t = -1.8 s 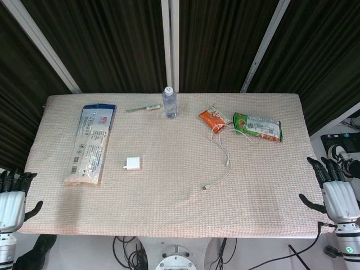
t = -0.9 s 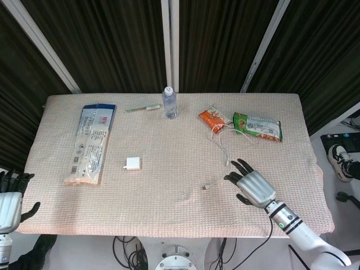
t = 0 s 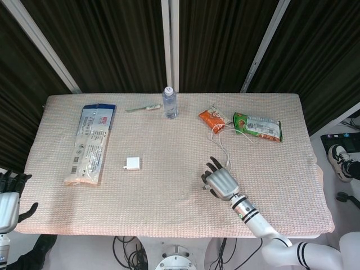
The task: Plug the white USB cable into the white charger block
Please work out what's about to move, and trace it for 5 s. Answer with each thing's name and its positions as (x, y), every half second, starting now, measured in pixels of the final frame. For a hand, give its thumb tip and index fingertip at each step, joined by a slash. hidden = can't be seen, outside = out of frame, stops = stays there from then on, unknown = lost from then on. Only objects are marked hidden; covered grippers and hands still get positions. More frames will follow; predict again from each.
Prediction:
white USB cable: (226, 151) (226, 151) (226, 151) (226, 150) (227, 148) (228, 144) (228, 143) (229, 143) (229, 143) (228, 143) (224, 143)
white charger block: (133, 164) (133, 164) (133, 164) (133, 164) (133, 164) (133, 164) (133, 164) (133, 164) (133, 164) (139, 159) (146, 153)
left hand: (37, 203)/(31, 175) (37, 204)/(32, 176) (37, 204)/(32, 177) (38, 203)/(34, 175) (59, 190)/(61, 163) (98, 179)/(108, 155) (121, 176)/(130, 154) (130, 172)/(137, 153) (130, 172)/(136, 156) (138, 167)/(141, 151) (145, 162)/(147, 145)
right hand: (211, 190)/(205, 182) (210, 189)/(205, 183) (208, 189)/(205, 184) (210, 186)/(207, 181) (220, 176)/(217, 170) (232, 164)/(229, 158) (239, 157)/(237, 151) (242, 157)/(240, 152) (244, 158)/(241, 152) (225, 158)/(223, 153) (205, 157)/(202, 152)

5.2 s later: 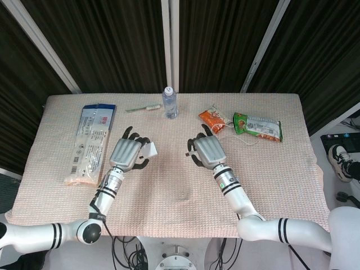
white USB cable: (219, 143) (214, 143) (212, 143) (211, 143) (211, 143) (211, 143) (211, 143) (210, 143) (208, 144) (205, 144) (202, 145)
white charger block: (148, 151) (153, 149) (157, 150) (159, 150) (158, 151) (157, 151) (157, 151) (155, 151) (151, 152) (138, 156) (133, 158)
left hand: (148, 160)/(149, 142) (152, 159)/(152, 140) (156, 159)/(157, 140) (157, 160)/(158, 140) (156, 160)/(158, 140) (155, 160)/(158, 140) (155, 161)/(158, 141) (155, 161)/(157, 141) (151, 161)/(152, 141) (134, 163)/(135, 143) (111, 160)/(112, 137)
right hand: (192, 156)/(190, 151) (178, 150)/(175, 145) (173, 148)/(171, 143) (171, 149)/(168, 144) (170, 151)/(167, 145) (169, 152)/(166, 146) (168, 153)/(165, 147) (167, 154)/(164, 145) (174, 159)/(168, 131) (202, 157)/(197, 120) (238, 157)/(239, 121)

